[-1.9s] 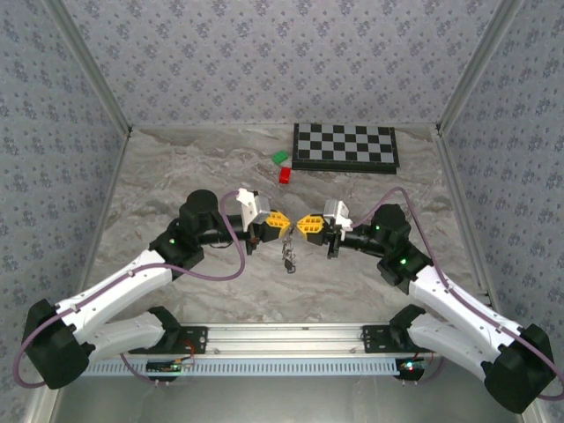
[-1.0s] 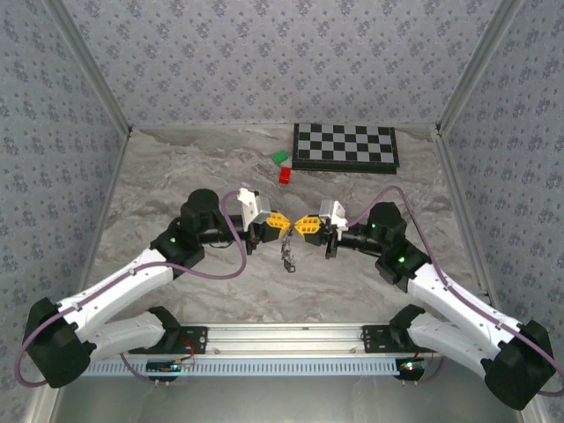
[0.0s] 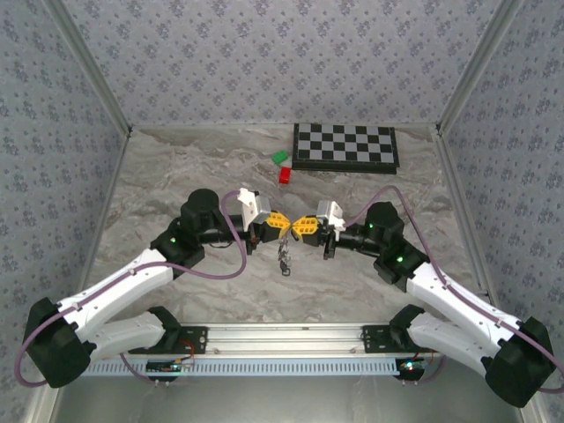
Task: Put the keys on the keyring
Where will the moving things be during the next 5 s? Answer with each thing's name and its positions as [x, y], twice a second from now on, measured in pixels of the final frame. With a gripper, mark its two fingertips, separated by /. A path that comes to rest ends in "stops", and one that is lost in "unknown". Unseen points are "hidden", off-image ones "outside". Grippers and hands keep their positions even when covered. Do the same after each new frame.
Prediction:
metal keyring with keys: [284, 249] [285, 249] [285, 246] [285, 245] [285, 246] [286, 245] [285, 246] [285, 245] [285, 238] [287, 222] [282, 219]
key with black tag: [293, 234] [290, 238] [304, 233] [321, 234] [329, 237] [322, 236] [314, 235] stops
robot's left gripper: [290, 223]/[290, 223] [290, 223]/[290, 223] [290, 220]/[290, 220] [290, 218]/[290, 218] [290, 217]/[290, 217] [289, 217]/[289, 217] [289, 216]/[289, 216] [288, 216]/[288, 216] [285, 210]/[285, 210] [283, 188]/[283, 188] [281, 183]/[281, 183]
robot's right gripper: [293, 228]/[293, 228] [290, 231]/[290, 231] [302, 227]/[302, 227] [324, 224]/[324, 224] [334, 233]/[334, 233] [323, 225]/[323, 225] [310, 225]/[310, 225] [305, 228]/[309, 227] [310, 215]/[317, 213] [312, 196]/[320, 190] [294, 187]/[297, 181]

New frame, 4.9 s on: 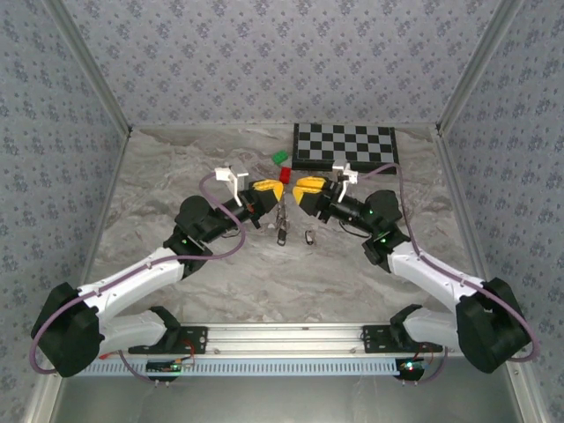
robot's left gripper: [281, 183]/[281, 183] [281, 184]/[281, 184] [280, 183]/[280, 183] [271, 179]/[278, 186] [271, 185]/[276, 192] [277, 188]/[281, 195] [280, 191]/[282, 195] stops
robot's right gripper: [295, 188]/[299, 182] [288, 187]/[290, 182] [284, 186]/[284, 186] [287, 188]/[287, 188] [289, 193]/[289, 193] [288, 194]/[288, 194] [288, 194]/[288, 194] [288, 195]/[288, 195] [287, 196]/[287, 196] [287, 196]/[287, 196] [289, 194]/[290, 191]

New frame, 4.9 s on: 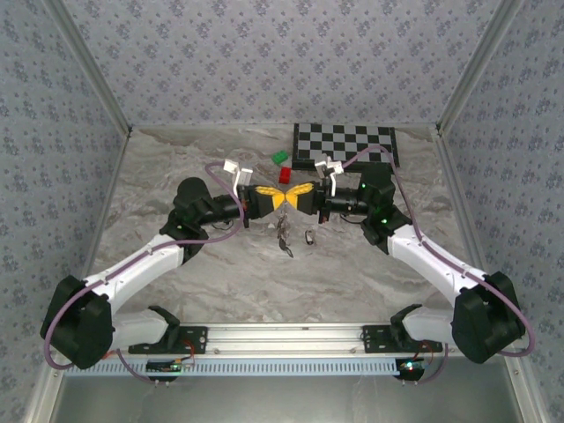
robot's right gripper: [288, 195]/[288, 195] [298, 191]/[301, 186] [291, 193]/[294, 188] [287, 196]/[289, 192] stops

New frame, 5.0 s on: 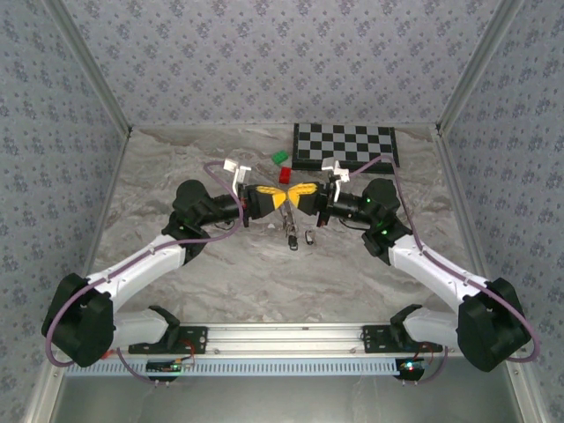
metal keyring with keys: [289, 222] [288, 222] [287, 223] [287, 225] [287, 225] [286, 228] [284, 225] [281, 223] [278, 226] stops
robot's left gripper: [285, 194]/[285, 194] [285, 194]/[285, 194] [285, 196]/[285, 196] [286, 197]/[286, 197] [286, 197]/[286, 197] [286, 199]/[286, 199] [284, 198]/[284, 198] [283, 195]/[283, 195] [279, 195]/[279, 195] [274, 202]/[274, 202] [273, 202]/[273, 202]
robot's right gripper: [290, 192]/[290, 192] [290, 193]/[290, 193] [289, 194]/[289, 194] [289, 194]/[289, 194] [289, 195]/[290, 193] [304, 191]/[309, 184] [300, 203]/[306, 196] [299, 201]/[305, 194] [305, 213]/[313, 209] [315, 232]/[320, 232] [309, 219]/[315, 220]

